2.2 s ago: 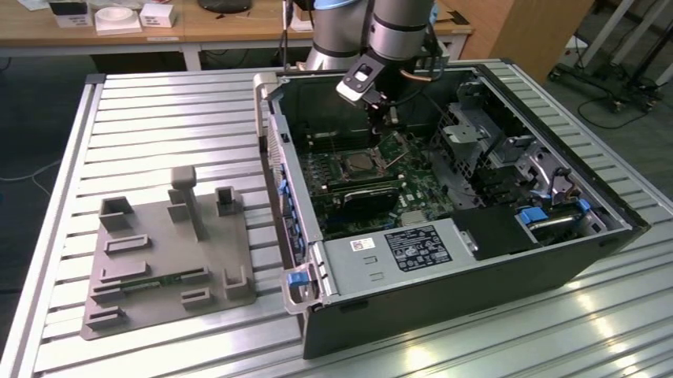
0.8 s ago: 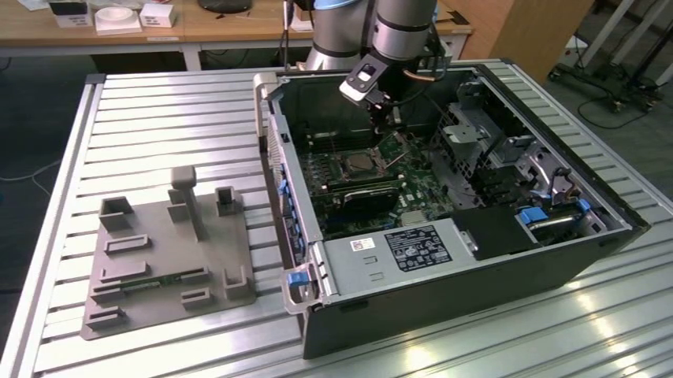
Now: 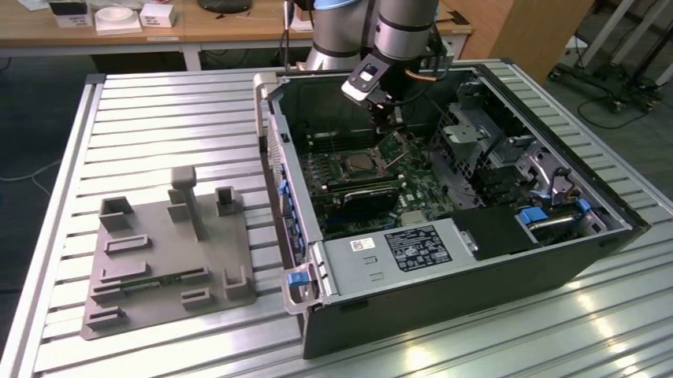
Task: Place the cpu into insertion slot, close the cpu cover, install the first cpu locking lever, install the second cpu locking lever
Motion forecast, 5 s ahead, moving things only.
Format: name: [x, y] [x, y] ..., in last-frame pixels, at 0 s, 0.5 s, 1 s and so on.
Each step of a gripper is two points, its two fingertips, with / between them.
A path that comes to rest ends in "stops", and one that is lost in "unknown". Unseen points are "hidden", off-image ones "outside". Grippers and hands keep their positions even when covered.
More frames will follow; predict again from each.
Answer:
gripper: [378, 143]/[378, 142] [379, 141]/[378, 141] [382, 140]/[382, 140] [390, 139]/[390, 139] [392, 139]/[392, 138] [396, 138]/[396, 138] [400, 138]/[400, 137] [404, 137]/[404, 137] [409, 136]/[409, 136] stops

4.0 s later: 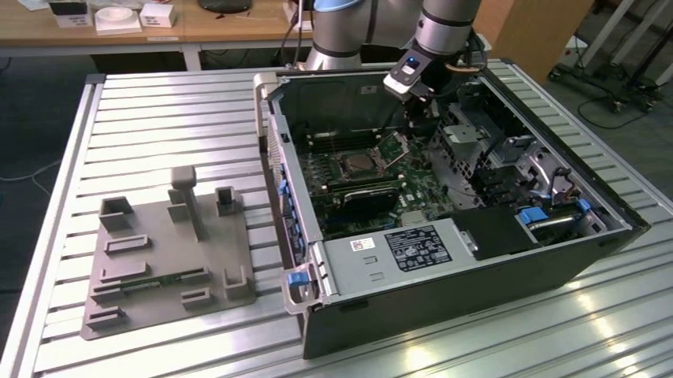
gripper: [409, 136]/[409, 136] [412, 136]/[412, 136] [412, 140]/[412, 139] [411, 141]/[411, 141] [410, 142]/[410, 141] [408, 142]/[408, 141] [405, 142]/[405, 142] [403, 142]/[403, 142] [399, 143]/[399, 142] [397, 143]/[397, 143] [394, 143]/[394, 143]

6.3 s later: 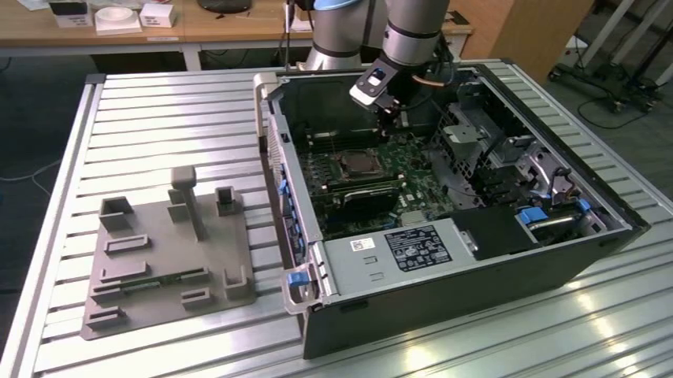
metal cpu locking lever: [383, 155] [381, 156] [378, 156] [376, 156] [374, 158] [372, 160] [369, 162] [368, 164] [367, 166] stops
gripper: [383, 145]/[383, 144] [379, 145]/[379, 145] [374, 147]/[373, 147] [370, 149]/[370, 149] [367, 150]/[367, 150] [360, 151]/[360, 151] [354, 153]/[354, 153] [351, 155]/[351, 155] [350, 158]/[350, 158] stops

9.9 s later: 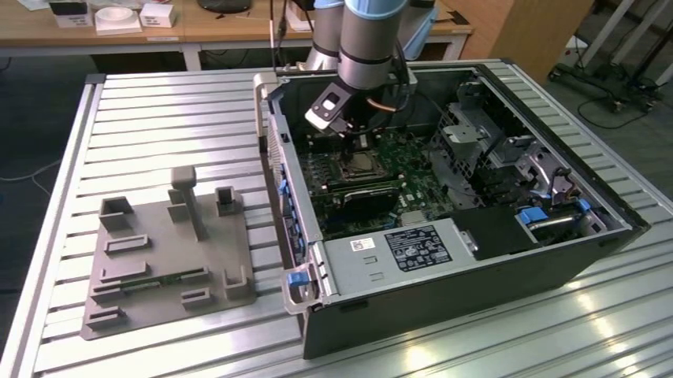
gripper: [349, 162]/[349, 161] [356, 161]/[355, 160] [360, 160]/[360, 160] [360, 161]/[360, 161] [360, 161]/[360, 161] [360, 161]/[360, 161] [360, 161]/[360, 161] [360, 160]/[360, 160] [361, 157]/[361, 157] [362, 154]/[362, 154] [362, 152]/[362, 152]

